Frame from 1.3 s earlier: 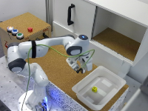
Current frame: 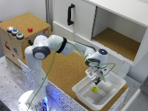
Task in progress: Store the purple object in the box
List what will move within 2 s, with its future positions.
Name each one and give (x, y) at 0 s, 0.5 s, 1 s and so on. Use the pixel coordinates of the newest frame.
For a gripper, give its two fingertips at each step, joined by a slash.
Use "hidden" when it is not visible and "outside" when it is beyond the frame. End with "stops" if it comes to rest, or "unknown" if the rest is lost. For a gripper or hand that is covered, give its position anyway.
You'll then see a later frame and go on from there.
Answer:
dark purple die: (98, 81) (101, 83) (103, 84) stops
gripper: (101, 79)/(99, 77) (104, 81)/(102, 79) (105, 82)/(103, 79) (106, 82)/(104, 80) (104, 78)/(99, 71)

